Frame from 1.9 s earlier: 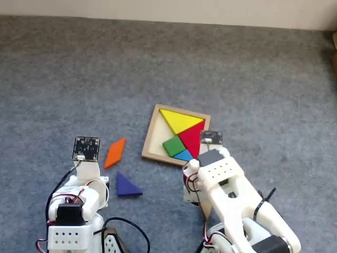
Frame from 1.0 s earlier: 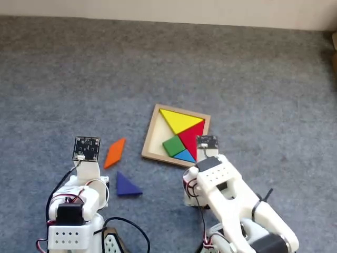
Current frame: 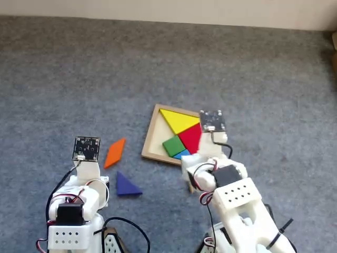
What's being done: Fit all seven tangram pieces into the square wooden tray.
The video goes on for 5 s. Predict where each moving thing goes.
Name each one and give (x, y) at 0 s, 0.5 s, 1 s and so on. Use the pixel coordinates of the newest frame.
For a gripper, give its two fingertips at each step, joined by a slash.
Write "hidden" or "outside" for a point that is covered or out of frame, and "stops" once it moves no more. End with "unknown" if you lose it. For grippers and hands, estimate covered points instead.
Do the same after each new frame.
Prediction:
small tan triangle: (194, 183) (194, 183) (194, 183) (194, 183) (194, 183) (194, 183) (191, 187) (188, 191) (185, 195) hidden hidden
right gripper: (199, 182)/(215, 180) (199, 184)/(214, 183) (194, 180)/(209, 183) (189, 177)/(204, 181) (188, 175)/(202, 179) (188, 177)/(203, 180) (188, 179)/(203, 182) (187, 181)/(202, 183) (186, 184)/(201, 185) (181, 193)/(196, 191) (178, 198)/(192, 195)

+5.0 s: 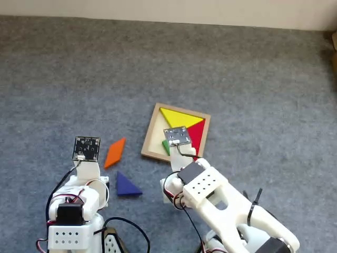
right gripper: (178, 198)/(192, 195) (180, 202)/(192, 198) (180, 202)/(192, 198) (179, 200)/(191, 196) (174, 192)/(188, 189) (172, 192)/(186, 189) (171, 190)/(186, 187) (171, 191)/(186, 188) (171, 197)/(185, 191) (172, 202)/(184, 195) (174, 201)/(186, 195)

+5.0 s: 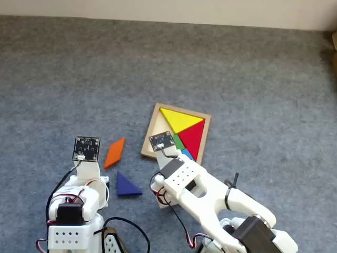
right gripper: (174, 201)/(186, 195) (173, 202)/(186, 195) (172, 200)/(185, 195) (173, 198)/(187, 194) (171, 197)/(187, 195) (173, 195)/(187, 194) (175, 193)/(187, 190) (174, 183)/(184, 177) (171, 162)/(179, 154) (169, 147)/(171, 137) (169, 142)/(167, 131)

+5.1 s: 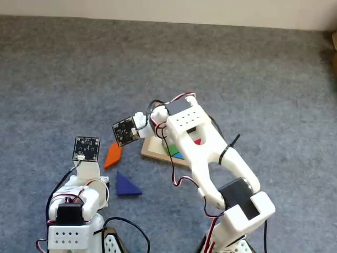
right gripper: (170, 141)/(166, 130) (170, 137)/(165, 125) (165, 121)/(174, 115) (161, 133)/(169, 129) (157, 144)/(164, 141) (161, 144)/(166, 140) (169, 140)/(174, 137) (173, 139)/(177, 137) (170, 129)/(175, 126) (166, 134)/(171, 132) (162, 140)/(167, 137)

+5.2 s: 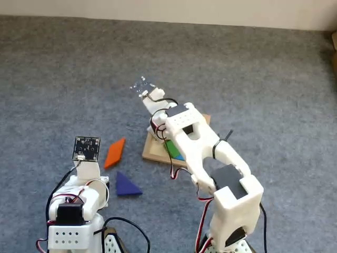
small tan triangle: hidden hidden hidden hidden (173, 136) (170, 147) (170, 150) stops
square wooden tray: (177, 137) (177, 137) (179, 138) (181, 139) (181, 139) (178, 149) stops
large yellow triangle: hidden (180, 121) hidden hidden (183, 122) (181, 132) stops
large red triangle: hidden (194, 138) (196, 139) (197, 140) (197, 140) (195, 150) stops
green square: (175, 147) (175, 147) (178, 148) (180, 149) (180, 149) (177, 160) (176, 163) stops
small light blue triangle: (186, 157) (186, 157) (189, 158) (192, 158) (192, 158) (189, 170) (188, 172) stops
right gripper: (161, 142)/(165, 139) (161, 147)/(165, 143) (166, 148)/(170, 144) (178, 140)/(182, 137) (192, 126)/(197, 123) (187, 129)/(192, 126) (192, 133)/(197, 130) (211, 159)/(217, 157) (230, 188)/(236, 187) (232, 197)/(237, 197) (232, 197)/(237, 197)

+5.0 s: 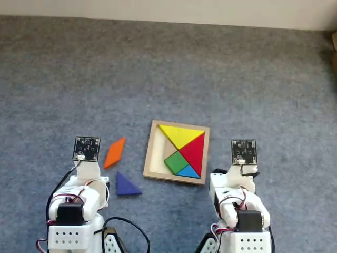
orange parallelogram: (115, 153) (115, 153) (115, 153) (115, 153) (111, 153) (106, 151) (102, 150) (98, 151) (97, 149) (97, 149) (111, 153)
left gripper: (88, 196)/(94, 196) (91, 183)/(96, 184) (94, 170)/(99, 172) (102, 158)/(108, 160) (104, 150)/(116, 154) (91, 144)/(113, 148) (83, 142)/(110, 147) (88, 149)/(110, 159) (90, 150)/(102, 156) (90, 153)/(113, 162) (113, 155)/(129, 164)

